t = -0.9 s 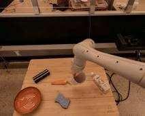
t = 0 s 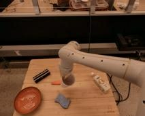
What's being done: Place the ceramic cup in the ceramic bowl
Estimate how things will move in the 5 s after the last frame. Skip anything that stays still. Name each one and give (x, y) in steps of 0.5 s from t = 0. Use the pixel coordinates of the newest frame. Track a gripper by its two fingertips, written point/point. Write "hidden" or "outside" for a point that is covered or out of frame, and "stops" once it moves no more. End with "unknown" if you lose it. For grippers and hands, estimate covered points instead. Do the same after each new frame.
white ceramic cup: (68, 81) (62, 83) (57, 86) (52, 88) (48, 89) (44, 90) (39, 91) (36, 92) (35, 93) (34, 93) (33, 93)
robot's right gripper: (63, 78)/(61, 76) (56, 80)/(54, 78) (52, 83)/(49, 81) (46, 86)/(43, 85) (41, 87)/(38, 86) (37, 89)/(34, 87) (33, 90)/(30, 89) (29, 91)/(27, 90) (28, 92)/(26, 91) (28, 92)/(25, 91) (29, 93)/(23, 91)

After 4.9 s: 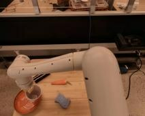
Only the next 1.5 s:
white ceramic cup: (33, 93) (34, 93) (32, 98) (29, 99)
robot's right gripper: (28, 93)/(24, 91) (33, 95)/(20, 89) (34, 95)/(19, 88) (36, 93)/(20, 86)

